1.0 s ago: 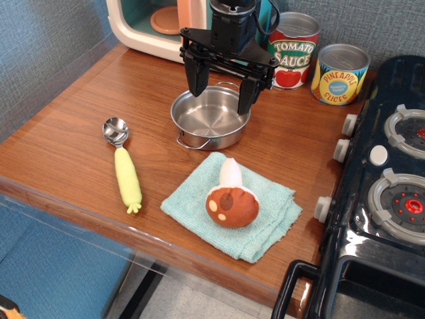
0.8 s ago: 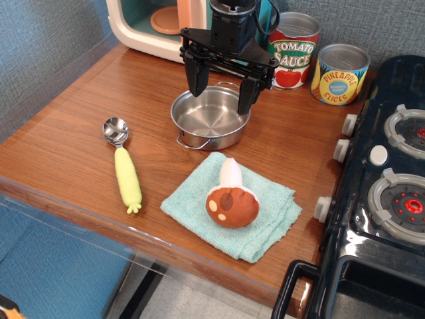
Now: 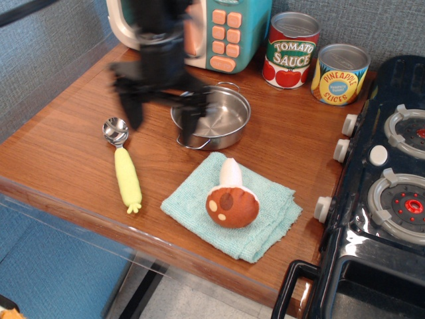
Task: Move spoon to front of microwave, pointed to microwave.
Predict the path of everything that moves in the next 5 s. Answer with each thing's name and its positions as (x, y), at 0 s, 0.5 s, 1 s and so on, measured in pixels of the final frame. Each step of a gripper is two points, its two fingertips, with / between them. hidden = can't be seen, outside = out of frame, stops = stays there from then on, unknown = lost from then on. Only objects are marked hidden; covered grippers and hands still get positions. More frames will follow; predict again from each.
metal spoon with yellow-green handle: (124, 165) (124, 165) (124, 165) (123, 166) (130, 162) (121, 165) (116, 161) (104, 115) (100, 90) stops
black robot gripper: (135, 128)/(185, 143) (93, 168)/(143, 177) (71, 190)/(121, 196) (69, 178)/(121, 182) (93, 175)/(145, 175) (104, 183)/(145, 182) (102, 177)/(129, 177) (89, 125)/(113, 130) (86, 98)/(105, 106) (79, 80)/(105, 88) (68, 54)/(104, 62)

